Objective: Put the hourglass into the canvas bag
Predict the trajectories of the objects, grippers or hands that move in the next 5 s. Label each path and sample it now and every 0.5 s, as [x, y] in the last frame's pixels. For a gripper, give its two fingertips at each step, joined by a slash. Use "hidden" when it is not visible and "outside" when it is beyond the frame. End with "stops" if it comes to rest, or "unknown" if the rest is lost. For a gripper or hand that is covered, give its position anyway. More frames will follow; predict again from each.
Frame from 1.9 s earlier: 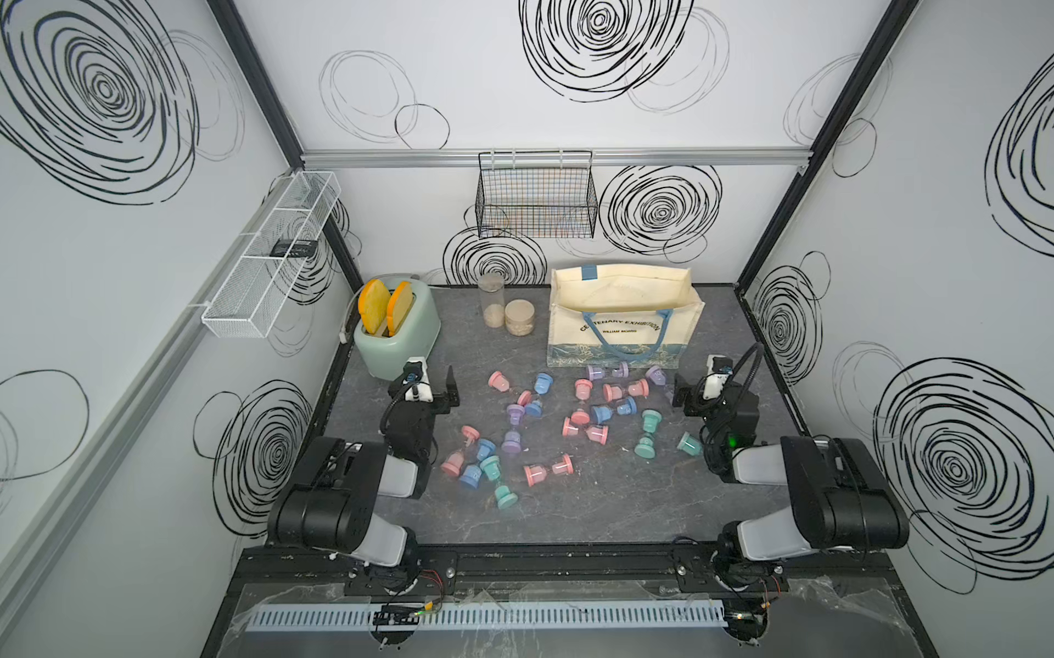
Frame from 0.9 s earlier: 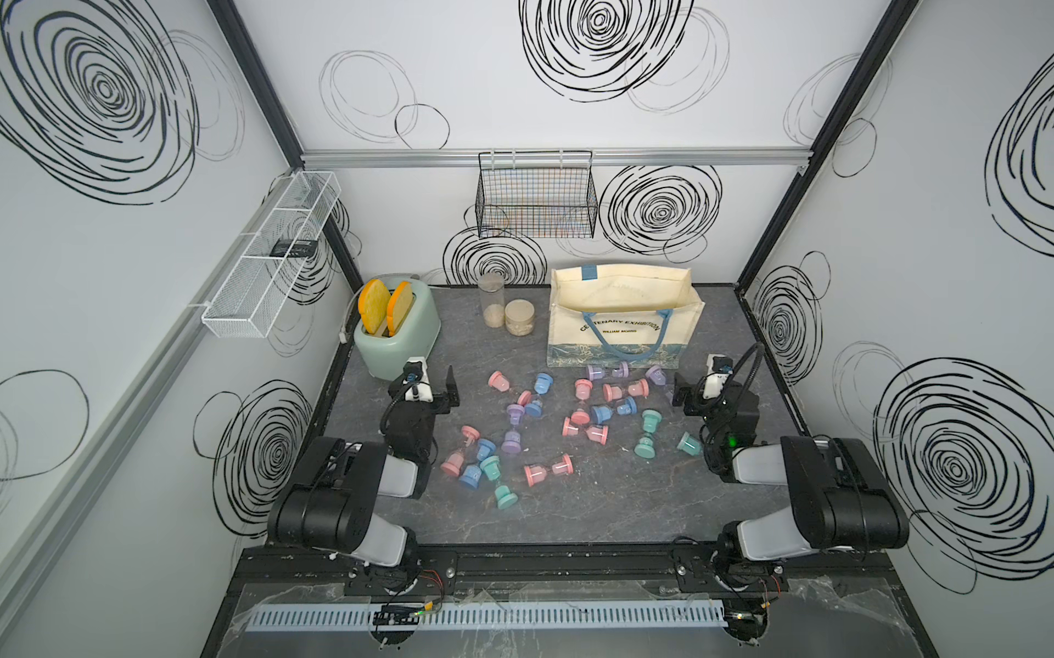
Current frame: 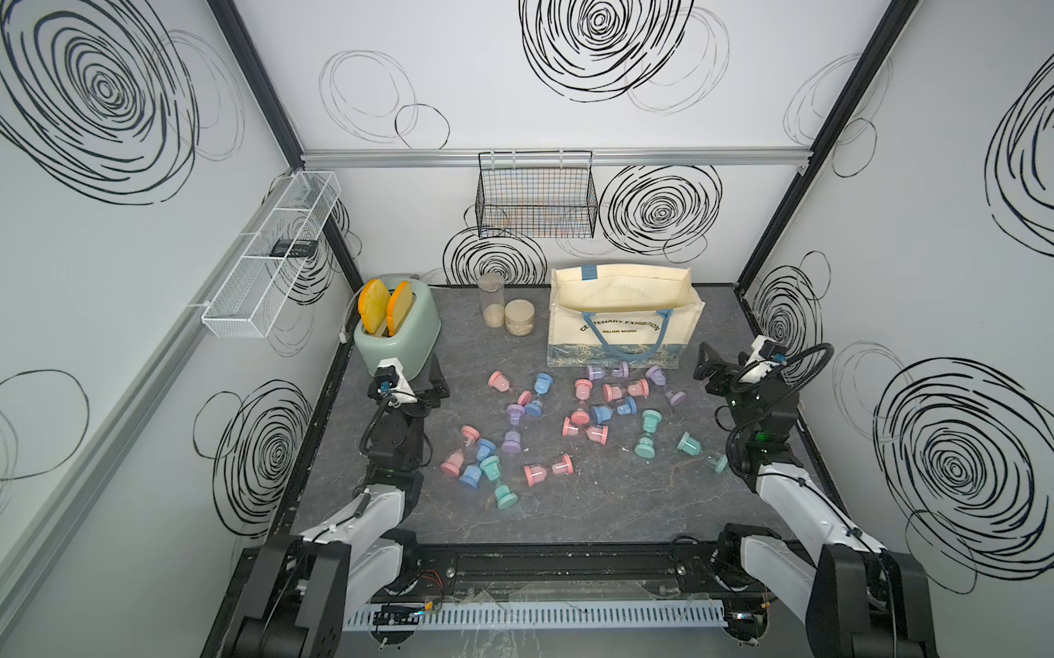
teal hourglass: [647, 434] [647, 434] [647, 434] [647, 434] hidden hidden hidden hidden [675, 336] [659, 308] [631, 281]
left gripper: [395, 357]/[435, 354] [401, 345]/[431, 337] [486, 370]/[504, 367] [545, 412]/[560, 416] [560, 426]/[576, 431] [562, 427]/[579, 432] [563, 426]/[579, 431] [563, 412]/[578, 416] [558, 360]/[572, 362] [562, 317]/[573, 317] [569, 308]/[579, 306]
right gripper: [702, 342]/[736, 345] [678, 349]/[706, 354] [645, 383]/[666, 388] [632, 417]/[657, 421] [631, 428]/[657, 433] [633, 431]/[655, 435] [636, 433]/[654, 436] [647, 425]/[665, 428] [659, 373]/[679, 375] [646, 316]/[667, 316] [621, 291]/[640, 288]

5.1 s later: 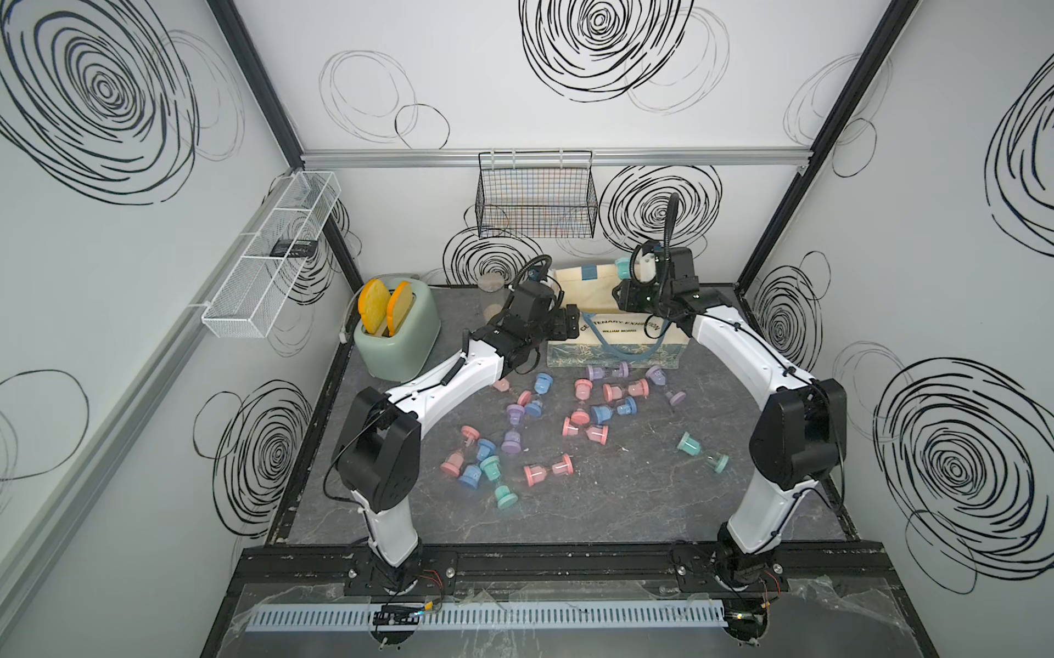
teal hourglass: [626, 281] [614, 301] [598, 299] [595, 308] hidden hidden hidden hidden [608, 326] stops
left gripper: [570, 309]/[580, 308] [555, 317]/[563, 317] [563, 313]/[573, 314] [563, 313]/[573, 314] [563, 314]/[573, 316] [567, 309]/[576, 311] [552, 336]/[564, 339] [537, 371]/[551, 376] [532, 386]/[547, 389] stops
right gripper: [616, 291]/[634, 288] [606, 313]/[622, 306] [591, 309]/[608, 303] [588, 317]/[604, 309] [585, 321]/[601, 308] [585, 306]/[596, 291] [585, 352]/[598, 337] [580, 417]/[594, 403] [573, 431]/[588, 417] [570, 441]/[588, 428] [573, 448]/[587, 436]

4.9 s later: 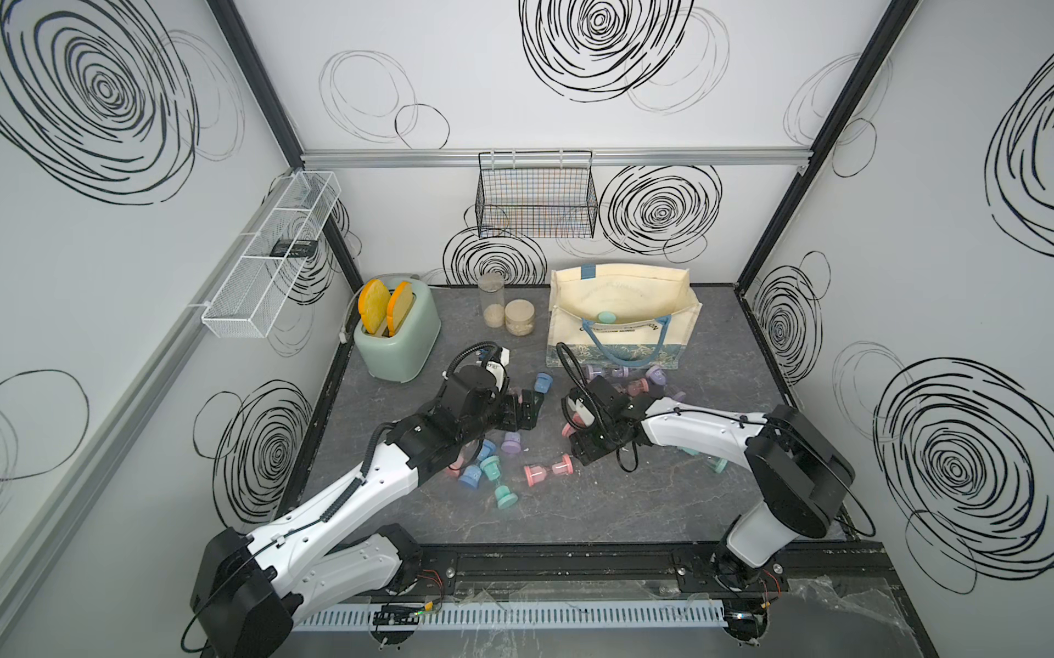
pink hourglass: [580, 438] [576, 443] [576, 443] [575, 444] [579, 426] [601, 360] [624, 293] [619, 286] [614, 306] [616, 309] hidden
left gripper: [530, 392]/[545, 395] [530, 392]/[545, 395] [530, 390]/[545, 393] [530, 389]/[545, 391] [527, 383]/[542, 385] [529, 364]/[543, 366] [549, 342]/[563, 344] [570, 336]/[583, 337] stops
right gripper: [573, 447]/[588, 434] [571, 452]/[585, 441] [572, 453]/[585, 441] [573, 454]/[585, 442] [578, 439]/[590, 427] [597, 377]/[611, 367] [614, 311]/[631, 303] [611, 301]/[627, 293] [608, 319]/[624, 311] [609, 324]/[626, 316] [606, 322]/[621, 309]

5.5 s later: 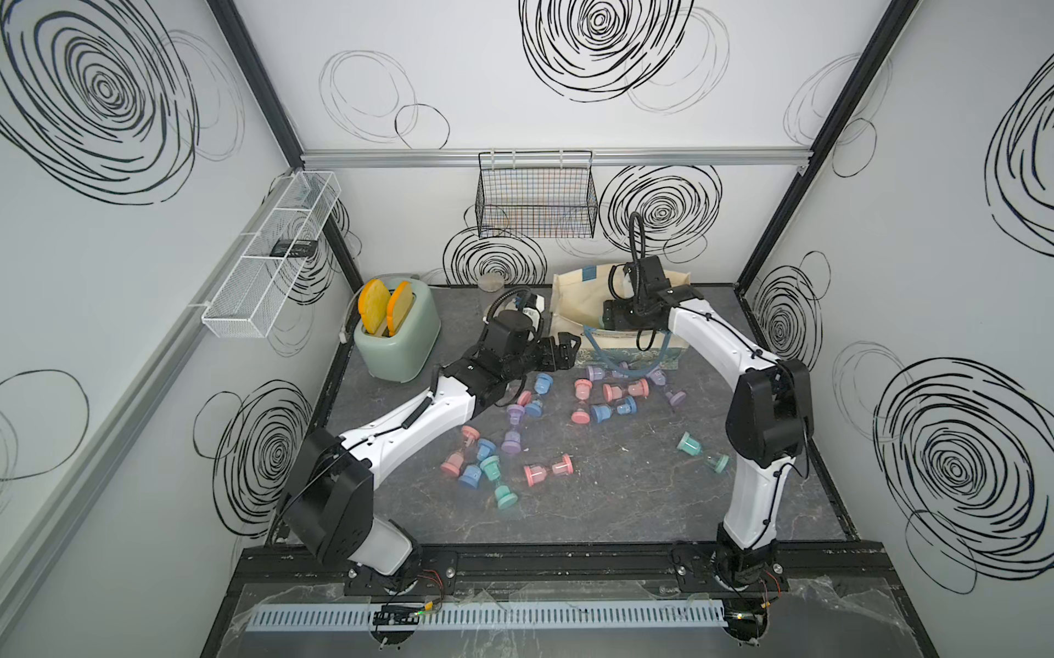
pink hourglass: [548, 470] [548, 470] [548, 470] [548, 470] [548, 470] [548, 470] hidden hidden hidden [552, 432] [568, 372]
left gripper: [568, 334]/[581, 337] [551, 335]/[565, 337] [526, 365]/[541, 366] [504, 389]/[521, 391] [487, 403]/[505, 405] [475, 409]/[492, 409] [469, 411]/[485, 411] [469, 411]/[485, 411] [470, 410]/[487, 410] [472, 407]/[489, 407] [486, 384]/[503, 384]
right gripper: [603, 319]/[616, 303] [596, 315]/[607, 300] [578, 381]/[590, 365] [556, 446]/[570, 430] [538, 484]/[555, 467] [533, 485]/[551, 467] [530, 484]/[546, 466] [530, 480]/[542, 466] [536, 466]/[547, 453] [540, 441]/[553, 428] [554, 379]/[568, 368]

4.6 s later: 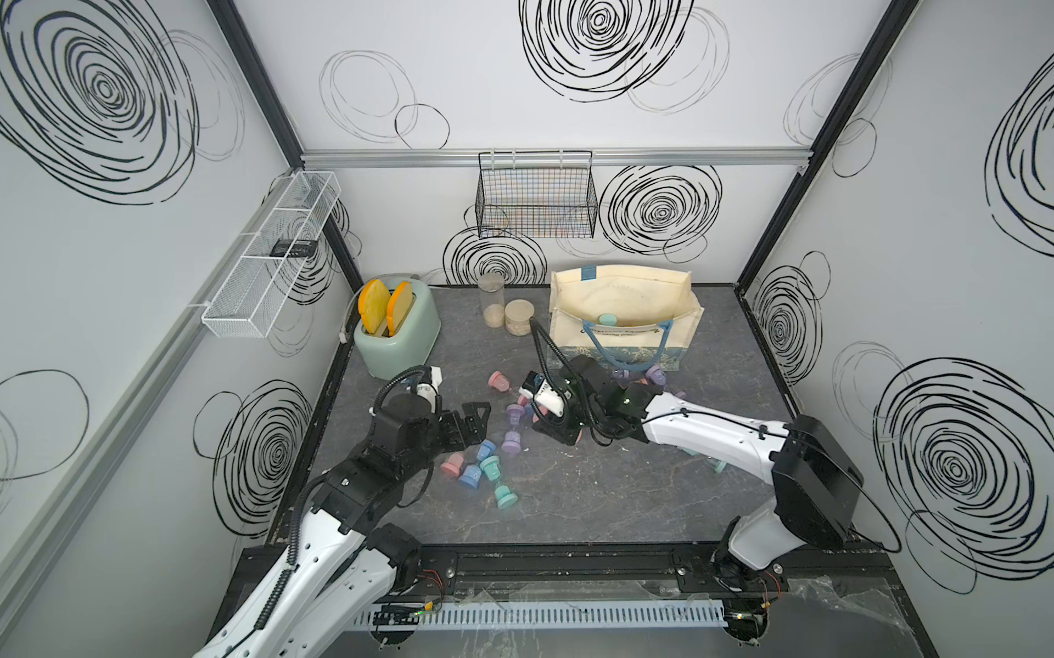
pink hourglass: [550, 415] [581, 355] [632, 290] [627, 299] hidden hidden hidden hidden hidden hidden hidden
left gripper: [474, 405]/[491, 405] [495, 378]/[511, 378] [532, 361]/[548, 361] [552, 349]/[567, 350] [557, 349]/[571, 352] [554, 348]/[569, 349] [547, 345]/[562, 346] [522, 355]/[538, 355] [494, 381]/[510, 381] [481, 397]/[498, 397] [471, 401]/[489, 400]
right gripper: [538, 426]/[552, 413] [566, 360]/[581, 349] [617, 292]/[633, 283] [608, 300]/[624, 292] [606, 309]/[623, 301] [604, 308]/[624, 296] [601, 295]/[621, 286] [576, 321]/[597, 312] [540, 412]/[560, 401] [512, 475]/[534, 462] [494, 503]/[516, 487]

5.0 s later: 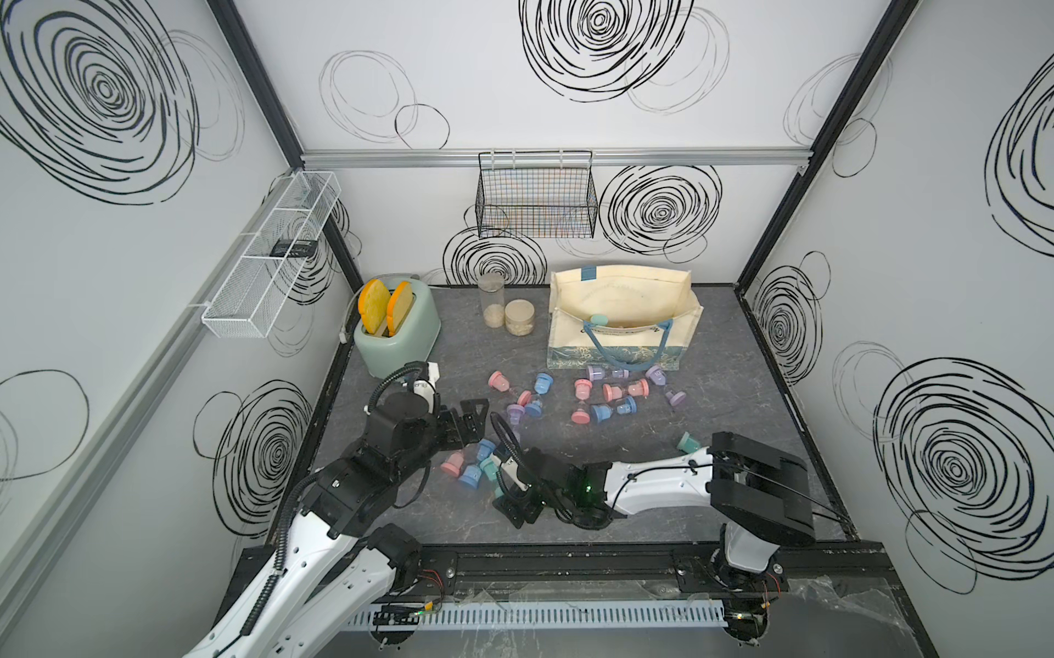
teal hourglass: [497, 482] [497, 482] [501, 479] [503, 477] [509, 470] [530, 421] [584, 329] [610, 299] [616, 296] [614, 310] hidden
left gripper: [471, 401]/[489, 400] [469, 403]/[487, 401] [469, 401]/[486, 401] [471, 403]/[488, 403] [474, 402]/[490, 400] [477, 387]/[493, 385] [493, 367]/[510, 366] [525, 357]/[540, 357] [549, 352]/[564, 354] stops
right gripper: [494, 503]/[516, 487] [499, 498]/[516, 487] [501, 495]/[516, 484] [504, 493]/[519, 481] [512, 485]/[526, 474] [532, 440]/[547, 429] [579, 350]/[597, 342] [605, 316]/[622, 307] [612, 309]/[628, 300] [611, 320]/[627, 312] [611, 320]/[629, 309]

